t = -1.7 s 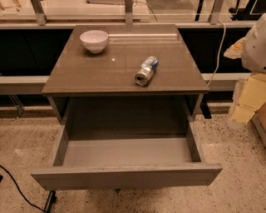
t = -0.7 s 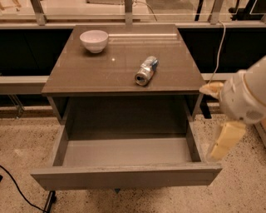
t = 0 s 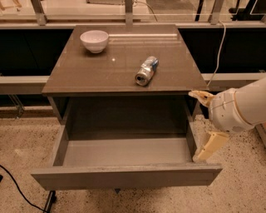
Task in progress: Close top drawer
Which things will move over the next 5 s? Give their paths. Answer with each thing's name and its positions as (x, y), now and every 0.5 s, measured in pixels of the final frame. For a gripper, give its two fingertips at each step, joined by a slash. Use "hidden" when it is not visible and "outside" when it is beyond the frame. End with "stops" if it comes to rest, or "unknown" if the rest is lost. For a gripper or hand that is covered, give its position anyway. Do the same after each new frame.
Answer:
grey top drawer: (127, 142) (127, 142) (127, 142) (127, 142) (127, 142) (127, 139) (127, 135) (127, 132) (127, 127) (127, 123) (127, 121)
white gripper with yellow fingers: (189, 94)/(195, 160) (185, 113)/(193, 177) (176, 129)/(185, 190) (166, 141)/(173, 195) (158, 148)/(160, 183) (155, 144)/(158, 178) (153, 141)/(155, 172) (150, 137)/(154, 167) (148, 136)/(150, 158) (148, 124)/(150, 149) (150, 116)/(153, 145)

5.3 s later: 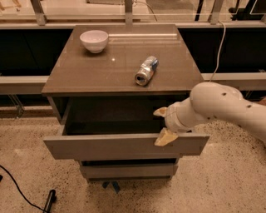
grey top drawer: (127, 120) (127, 120) (127, 120) (127, 120) (127, 120) (127, 119) (126, 116) (126, 111) (126, 109) (126, 107) (126, 105)
white gripper with yellow fingers: (153, 113)/(155, 144) (159, 127)/(160, 153) (160, 153)/(160, 157) (149, 165)/(149, 168) (130, 168)/(131, 170) (121, 161)/(122, 163) (115, 154)/(115, 156) (109, 147)/(109, 149) (109, 142)/(109, 145) (109, 138)/(109, 140) (110, 133)/(110, 136)

